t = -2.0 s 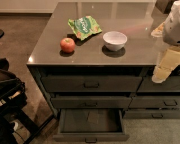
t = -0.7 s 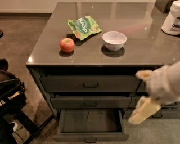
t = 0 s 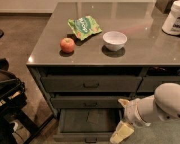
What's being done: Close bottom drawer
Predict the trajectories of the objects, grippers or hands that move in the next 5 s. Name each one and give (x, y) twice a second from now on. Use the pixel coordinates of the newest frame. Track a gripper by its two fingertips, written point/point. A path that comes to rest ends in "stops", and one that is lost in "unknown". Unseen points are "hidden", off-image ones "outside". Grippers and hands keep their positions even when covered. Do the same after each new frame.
robot gripper with yellow fingers: (113, 141)/(119, 100) (111, 132)/(116, 107) (111, 126)/(114, 113) (111, 123)/(112, 118) (107, 130)/(108, 127) (100, 132)/(101, 130) (95, 124)/(95, 122) (93, 128)/(93, 126) (92, 130)/(93, 128) (91, 132)/(92, 130) (89, 135)/(90, 134)

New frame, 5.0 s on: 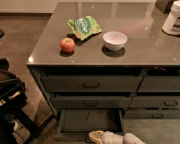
dark gray drawer: (91, 125) (91, 125) (91, 125) (91, 125) (91, 125) (91, 124) (92, 123) (91, 119) (91, 116) stops
robot gripper with yellow fingers: (89, 135)/(90, 134) (89, 137)/(89, 135) (89, 138)/(90, 136) (90, 138)/(91, 136) (90, 139)/(91, 137) (90, 139)/(91, 137) (91, 136)/(92, 134) (90, 130)/(91, 128) (88, 123)/(89, 121) (88, 123)/(89, 121) (88, 126)/(89, 125)

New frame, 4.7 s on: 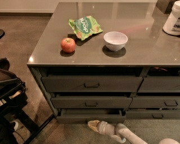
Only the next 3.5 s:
robot gripper with yellow fingers: (88, 124)/(89, 122) (89, 128)/(90, 126) (88, 127)/(89, 126) (88, 125)/(89, 123) (86, 120)/(87, 118) (86, 120)/(87, 118) (87, 121)/(88, 119) (88, 122)/(88, 120)

